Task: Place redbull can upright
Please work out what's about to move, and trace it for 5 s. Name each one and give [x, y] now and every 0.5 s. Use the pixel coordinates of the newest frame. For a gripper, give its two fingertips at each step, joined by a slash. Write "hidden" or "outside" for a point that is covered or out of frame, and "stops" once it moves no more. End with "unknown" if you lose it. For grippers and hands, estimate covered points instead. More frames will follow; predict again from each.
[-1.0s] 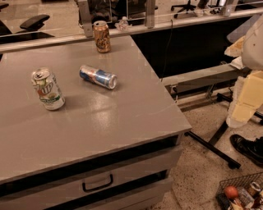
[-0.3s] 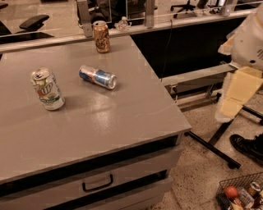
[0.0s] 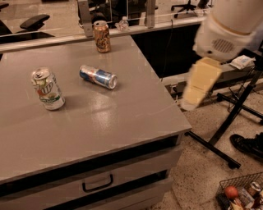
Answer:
blue and silver Red Bull can: [98, 77] [98, 77] [98, 77] [98, 77] [98, 77] [98, 77] [98, 77] [98, 77] [98, 77] [99, 75] [101, 72]
robot gripper with yellow fingers: [187, 107]/[195, 47] [150, 95]/[164, 43] [126, 88]/[143, 41] [116, 85]/[133, 42] [99, 82]/[115, 42] [85, 81]/[103, 45] [76, 83]/[95, 48] [73, 84]/[95, 53] [74, 85]/[99, 57] [78, 78]/[95, 58] [82, 70]/[91, 60]

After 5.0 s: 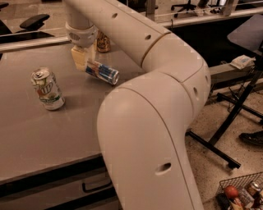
blue and silver Red Bull can: [101, 72] [100, 63] [100, 56] [101, 60] [103, 65] [105, 71] [105, 77] [106, 82] [107, 86] [107, 88] [106, 89]
robot gripper with yellow fingers: [82, 70]/[91, 60] [81, 59]/[89, 49] [82, 47]/[89, 39] [88, 47]/[93, 37] [94, 52]/[97, 39] [98, 60]/[100, 45] [101, 68]/[102, 52] [102, 74]/[104, 58] [103, 78]/[105, 62] [103, 81]/[105, 64] [107, 88]/[112, 61]

